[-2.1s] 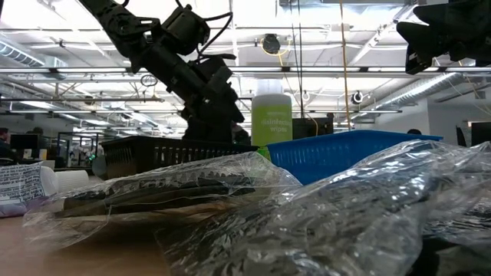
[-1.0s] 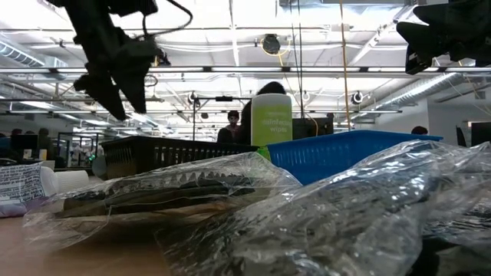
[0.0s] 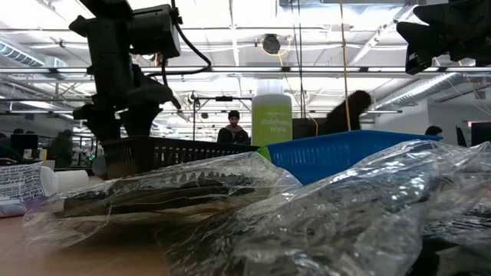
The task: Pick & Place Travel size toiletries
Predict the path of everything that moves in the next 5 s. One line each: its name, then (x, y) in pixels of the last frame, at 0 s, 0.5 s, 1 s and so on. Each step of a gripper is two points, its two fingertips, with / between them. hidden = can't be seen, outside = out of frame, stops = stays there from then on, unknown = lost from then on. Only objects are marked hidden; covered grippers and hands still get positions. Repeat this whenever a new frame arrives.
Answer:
small gray bottle: (106, 166) (106, 166) (106, 166) (106, 166) (106, 166) (105, 165) (103, 164) hidden (178, 116) (196, 111) (218, 105)
robot's left gripper: (120, 161)/(142, 158) (112, 181)/(135, 184) (111, 185)/(134, 189) (110, 185)/(133, 189) (114, 186)/(129, 189) (115, 185)/(129, 188) (121, 174)/(133, 177) (150, 155)/(161, 156) (177, 132)/(188, 131) (214, 112)/(224, 107) (239, 96)/(250, 88)

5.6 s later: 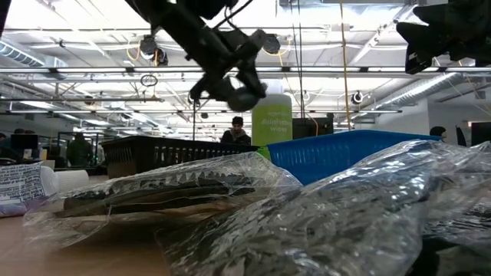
small gray bottle: (245, 97) (246, 134) (246, 139) hidden hidden hidden hidden hidden hidden hidden hidden
robot's left gripper: (252, 104)/(265, 96) (250, 139)/(265, 133) (246, 145)/(263, 140) (243, 147)/(265, 139) (251, 112)/(269, 102) (240, 38)/(252, 27) outside (171, 38)/(177, 27) (142, 35)/(127, 8) (90, 101)/(77, 66) (20, 114)/(6, 88)

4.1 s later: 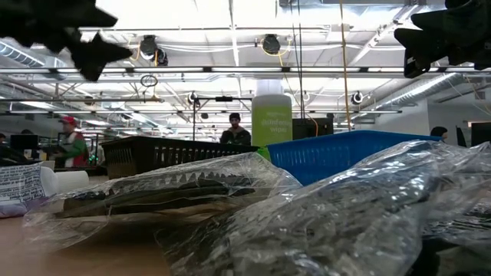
white toothpaste tube with red trim: hidden hidden hidden hidden hidden hidden hidden hidden hidden (44, 109) (81, 92)
robot's left gripper: (134, 50)/(119, 21) (75, 100)/(61, 64) (1, 129)/outside outside outside outside outside outside outside (37, 132)/(37, 131) (60, 114)/(60, 114)
robot's right gripper: (410, 22)/(395, 33) (410, 22)/(395, 34) (410, 17)/(395, 29) (412, 8)/(396, 22) stops

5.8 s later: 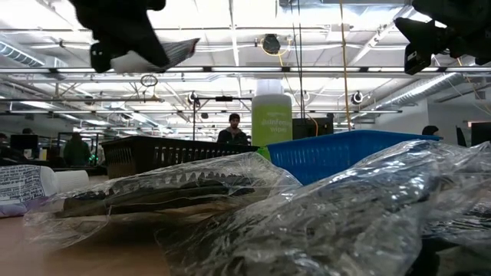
white toothpaste tube with red trim: (153, 57) (176, 79) (180, 114) (181, 131) (186, 132) hidden hidden hidden hidden hidden hidden
robot's left gripper: (170, 67)/(171, 66) (199, 73)/(199, 72) (189, 131)/(189, 131) (191, 140)/(193, 138) (192, 141)/(195, 138) (188, 145)/(193, 136) (131, 113)/(134, 92) outside outside outside outside

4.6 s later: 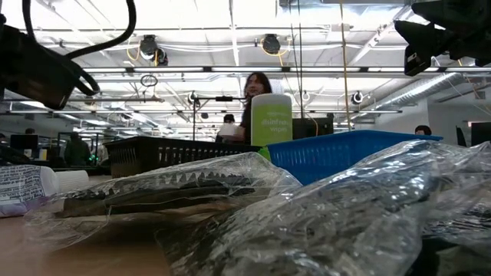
white toothpaste tube: hidden hidden hidden hidden hidden hidden (52, 105) (141, 94) (178, 86) (188, 105) (193, 121)
robot's left gripper: outside outside outside outside outside outside (42, 131)/(41, 131) (160, 104)/(160, 104) (193, 91)/(193, 90) (201, 106)/(201, 106) (207, 134)/(208, 134)

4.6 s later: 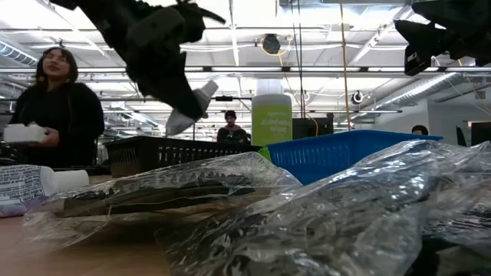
white toothpaste tube: (190, 110) (193, 124) hidden hidden hidden hidden hidden hidden hidden hidden hidden
robot's left gripper: (203, 114)/(204, 114) (205, 136)/(206, 135) (180, 146)/(180, 134) (107, 114)/(103, 93) (0, 33)/outside (7, 111)/outside (7, 163)/outside outside (24, 166)/(22, 164) outside outside

